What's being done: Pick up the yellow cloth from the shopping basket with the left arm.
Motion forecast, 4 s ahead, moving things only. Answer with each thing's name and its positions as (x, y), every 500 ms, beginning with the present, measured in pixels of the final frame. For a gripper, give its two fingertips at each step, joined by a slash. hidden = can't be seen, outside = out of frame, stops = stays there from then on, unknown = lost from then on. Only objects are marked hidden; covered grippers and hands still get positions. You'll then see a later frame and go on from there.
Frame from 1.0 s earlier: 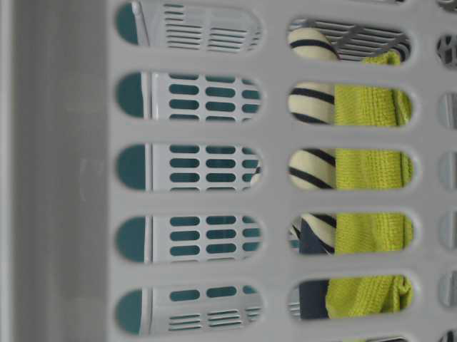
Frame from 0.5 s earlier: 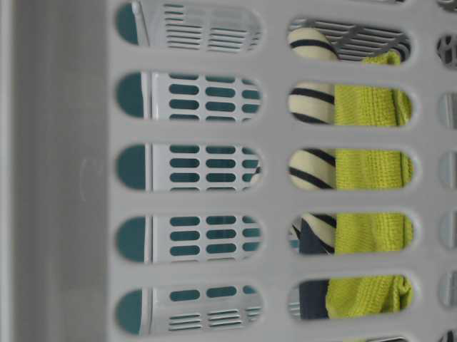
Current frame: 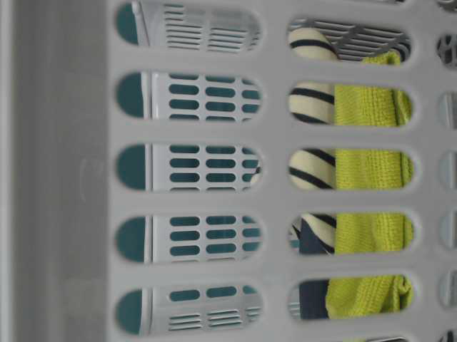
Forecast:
black robot gripper: outside (220, 208)/(208, 199) (326, 217)/(314, 199) (413, 224)/(401, 199) outside outside outside outside outside

